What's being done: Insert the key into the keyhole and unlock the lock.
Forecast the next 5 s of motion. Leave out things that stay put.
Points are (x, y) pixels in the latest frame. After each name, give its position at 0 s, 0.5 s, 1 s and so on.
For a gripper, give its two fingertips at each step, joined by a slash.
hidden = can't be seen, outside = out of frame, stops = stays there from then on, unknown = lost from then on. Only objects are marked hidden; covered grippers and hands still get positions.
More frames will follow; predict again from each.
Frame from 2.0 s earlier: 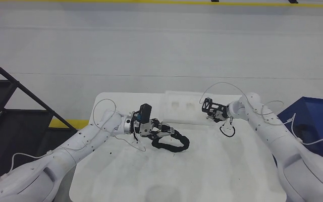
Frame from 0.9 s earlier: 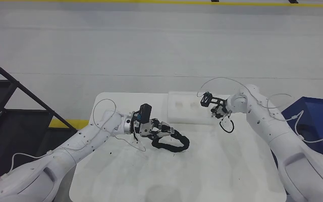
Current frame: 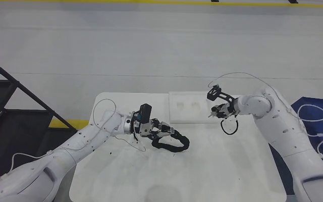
black fabric-covered chain lock: (171, 140) (171, 140) (171, 140) (172, 140) (174, 140) (175, 140) stops
small silver key: (211, 115) (206, 122) (205, 125) (204, 130) (202, 134) (201, 134) (197, 135) (193, 137) (192, 136) (192, 136) (190, 135)
robot's left gripper: (171, 131)/(171, 132) (171, 131)/(171, 132) (171, 131)/(171, 132) (176, 130)/(176, 131) (180, 131)/(180, 132) (181, 131)/(181, 132) (185, 134)/(185, 135) stops
robot's right gripper: (212, 114)/(212, 114) (207, 122)/(207, 121) (207, 124)/(207, 124) (205, 129)/(205, 129) (204, 134)/(204, 134) (203, 134)/(204, 134) (198, 136)/(199, 136) (194, 137)/(194, 137) (194, 136)/(194, 136) (193, 136)/(194, 136) (191, 136)/(191, 135)

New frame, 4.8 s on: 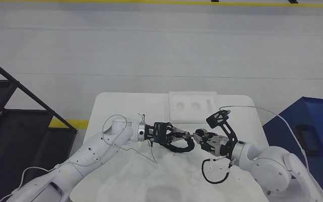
black fabric-covered chain lock: (177, 141) (177, 141) (175, 142) (174, 142) (173, 142) (173, 143) (173, 143) (175, 144) (177, 145) (175, 145) (171, 146)
small silver key: (191, 135) (188, 135) (186, 135) (186, 133) (188, 131) (189, 133) (188, 134) (188, 134) (188, 135) (185, 135) (179, 135)
robot's left gripper: (186, 135)/(185, 136) (186, 134)/(186, 136) (182, 133)/(181, 135) (179, 135)/(179, 136) (180, 135)/(180, 135) (179, 135)/(179, 136) (180, 135)/(179, 136) (181, 137)/(181, 138) (182, 136)/(182, 137) (175, 136)/(175, 136) (167, 133)/(167, 139)
robot's right gripper: (192, 136)/(193, 135) (189, 135)/(190, 135) (186, 144)/(201, 124) (191, 168)/(202, 134) (192, 165)/(201, 129) (187, 160)/(190, 124) (186, 143)/(188, 129) (187, 137)/(187, 136) (188, 134)/(188, 134) (188, 149)/(194, 128) (192, 155)/(199, 122)

